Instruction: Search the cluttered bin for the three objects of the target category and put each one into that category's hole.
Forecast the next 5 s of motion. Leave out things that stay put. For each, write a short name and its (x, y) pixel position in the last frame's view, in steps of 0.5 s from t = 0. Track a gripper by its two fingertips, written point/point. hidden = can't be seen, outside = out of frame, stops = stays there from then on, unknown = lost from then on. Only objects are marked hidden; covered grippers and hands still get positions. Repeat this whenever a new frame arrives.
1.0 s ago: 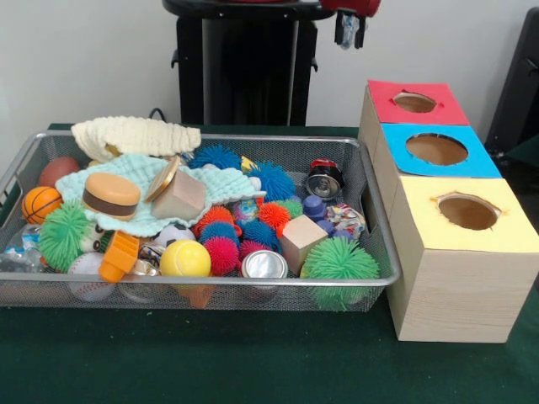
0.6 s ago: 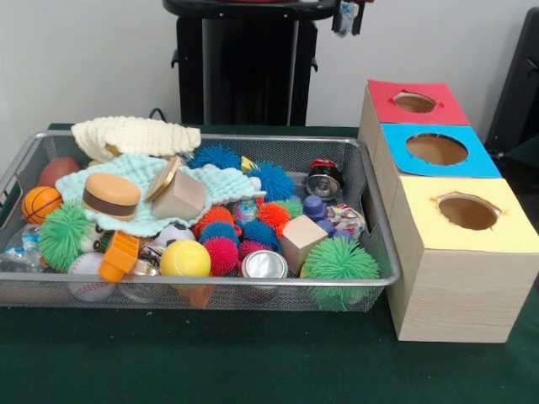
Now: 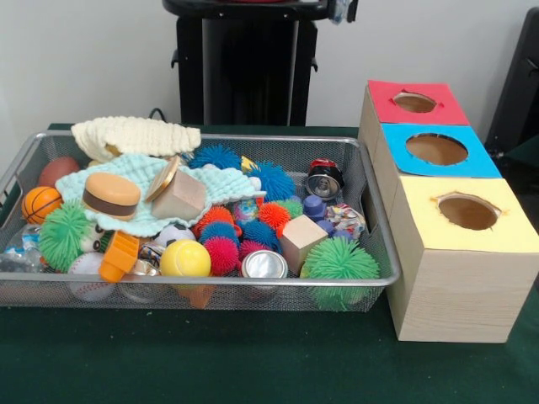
crumpled clear plastic bottle with blue label: (341, 6) (344, 12) (352, 3) (386, 11) (374, 24) (346, 24) (357, 37) (363, 39) (355, 36) (345, 26) (357, 48)
gripper: (343, 20)/(331, 19) (346, 26)/(334, 24) (356, 16)/(345, 15) (403, 22)/(392, 24) (369, 41)/(358, 41) (344, 37)/(333, 36) (355, 52)/(344, 51) (363, 53)/(352, 52) (354, 51)/(343, 49) (345, 38)/(334, 37) (358, 62)/(348, 61)

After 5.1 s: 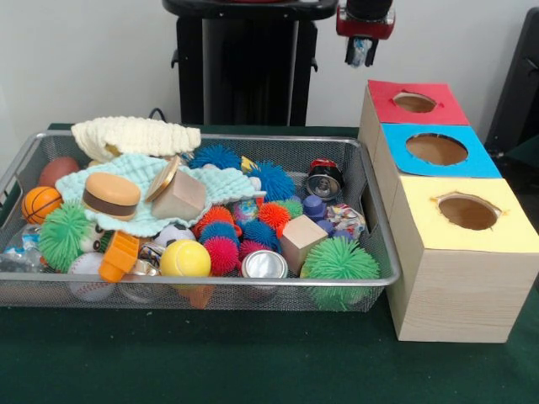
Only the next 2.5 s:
crumpled clear plastic bottle with blue label: (360, 52) (360, 55) (451, 46) (430, 45) (404, 51) (406, 55)
gripper: (360, 65)/(349, 64) (362, 66)/(353, 67) (468, 49)/(461, 56) (432, 55)/(424, 60) (407, 58)/(399, 62) (420, 72)/(413, 76)

